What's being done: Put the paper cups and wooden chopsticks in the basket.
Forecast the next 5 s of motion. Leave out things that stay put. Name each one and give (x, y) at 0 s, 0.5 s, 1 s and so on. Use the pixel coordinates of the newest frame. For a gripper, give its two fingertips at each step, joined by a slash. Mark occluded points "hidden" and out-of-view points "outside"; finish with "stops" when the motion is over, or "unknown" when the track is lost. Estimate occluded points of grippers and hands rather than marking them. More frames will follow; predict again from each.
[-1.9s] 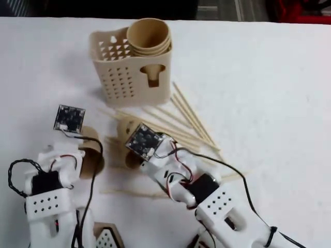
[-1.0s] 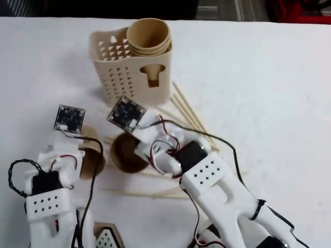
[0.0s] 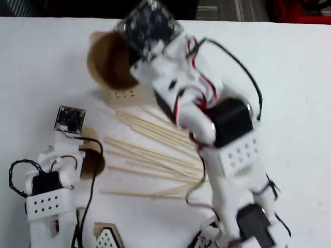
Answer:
brown paper cup: (115, 61) (128, 43) (141, 24) (147, 32) (147, 32) (147, 32) (148, 33) (148, 33) (148, 36) stops
brown paper cup: (90, 152) (90, 152) (90, 152) (80, 133) (75, 99) (102, 60) (137, 34) (143, 34) (151, 26) (152, 26) (150, 30)
left gripper: (76, 141)/(84, 145) (76, 141)/(84, 145) (76, 141)/(84, 145) (62, 125)/(71, 129) (51, 98)/(60, 101) (78, 58)/(88, 62) (117, 31)/(125, 36) (124, 30)/(133, 35) (137, 18)/(145, 23) (139, 19)/(148, 23) (137, 24)/(147, 28)
right gripper: (131, 58)/(140, 52) (143, 42)/(151, 37) (155, 27)/(162, 23) (169, 51)/(187, 44) (192, 79)/(211, 73) (204, 100)/(224, 95) (207, 106)/(227, 102) stops

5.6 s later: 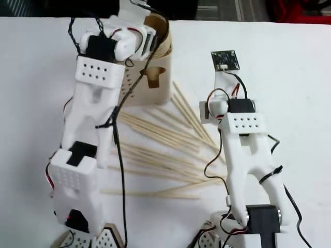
wooden chopstick: (195, 115) (195, 115) (195, 115) (195, 115) (195, 116) (194, 118) (194, 119) (209, 130) (222, 125) (205, 90) (177, 63)
left gripper: (136, 30)/(146, 34) (111, 28)/(129, 32) (83, 30)/(110, 34) (51, 66)/(87, 68) (35, 112)/(73, 111) (43, 125)/(78, 123) (51, 137)/(83, 135) (54, 139)/(85, 137) (55, 139)/(85, 137) stops
right gripper: (207, 106)/(227, 102) (207, 106)/(227, 102) (208, 108)/(228, 103) (204, 112)/(222, 104) (191, 112)/(207, 104) (188, 114)/(201, 108) (186, 117)/(196, 112) (205, 129)/(211, 125) (220, 126)/(225, 123) (204, 95)/(209, 92) (153, 51)/(159, 48)

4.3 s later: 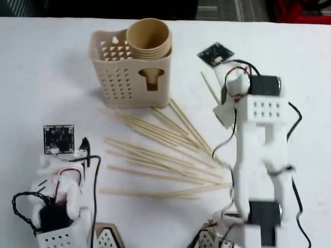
wooden chopstick: (223, 107) (177, 63) hidden (102, 28) hidden (129, 45) stops
wooden chopstick: (197, 132) (197, 132) hidden (197, 132) (197, 132) (197, 132) (197, 132) (197, 132) (198, 134) (204, 142) (219, 157)
right gripper: (221, 109)/(227, 106) (177, 73)/(183, 70) (116, 19)/(123, 16) (96, 17)/(103, 16) (106, 37)/(123, 29) (157, 75)/(178, 65) (190, 110)/(208, 100) (190, 126)/(206, 116) (192, 138)/(206, 129) (206, 152)/(216, 145) (217, 164)/(229, 156)

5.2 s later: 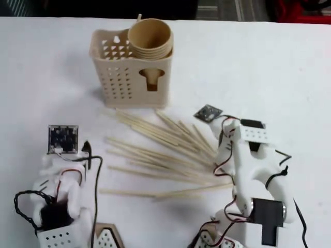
wooden chopstick: (220, 157) (220, 157) (217, 154) (219, 145) (233, 125) (216, 81) (161, 35) (115, 22) (105, 30) (111, 37) (121, 45)
wooden chopstick: (187, 135) (187, 135) (188, 134) (191, 131) (195, 132) (194, 138) stops
right gripper: (217, 165)/(230, 157) (209, 160)/(223, 152) (206, 154)/(217, 148) (218, 147)/(223, 144) (231, 131)/(237, 127) (213, 87)/(220, 85) (155, 35)/(165, 33) (106, 11)/(116, 10) (96, 18)/(107, 17) (134, 44)/(152, 41) (189, 77)/(215, 73)

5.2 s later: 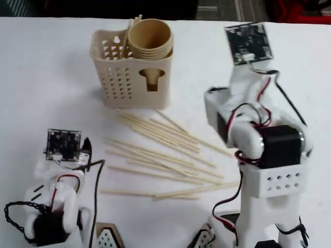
wooden chopstick: (149, 151) (149, 151) (149, 151) (149, 151) (150, 151) (153, 148) (156, 142) (156, 111) (153, 46) hidden hidden
wooden chopstick: (152, 159) (152, 159) (152, 159) (152, 159) (152, 158) (151, 153) (151, 147) (149, 149) (146, 161) (146, 165) (145, 167)
wooden chopstick: (154, 164) (154, 164) (154, 164) (154, 164) (154, 162) (152, 155) (148, 149) stops
left gripper: (56, 137)/(87, 137) (54, 129)/(88, 139) (118, 121)/(132, 152) (152, 133)/(154, 164) (160, 134)/(161, 161) (163, 140)/(164, 154) (163, 138)/(164, 144) (158, 108)/(161, 113) (148, 46)/(153, 50) (131, 27)/(138, 31) (113, 18)/(122, 22)
right gripper: (211, 90)/(241, 85) (245, 123)/(269, 123) (245, 137)/(268, 139) (252, 141)/(273, 146) stops

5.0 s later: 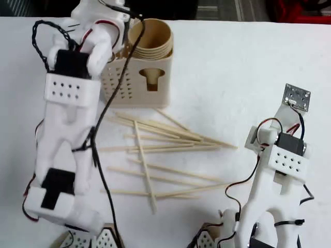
wooden chopstick: (145, 167) (145, 167) (145, 167) (145, 167) (145, 167) (145, 167) (144, 175) (125, 194) (106, 212) (108, 217) (108, 217)
wooden chopstick: (146, 148) (146, 148) (146, 148) (146, 148) (146, 148) (146, 148) (158, 147) (155, 136) (150, 126) hidden hidden
left gripper: (113, 18)/(122, 22) (98, 23)/(119, 28) (122, 57)/(146, 72) (140, 90)/(157, 110) (159, 123)/(168, 148) (171, 126)/(176, 149) (176, 138)/(179, 148) (167, 130)/(170, 136) (151, 101)/(154, 106) (125, 32)/(131, 36) outside

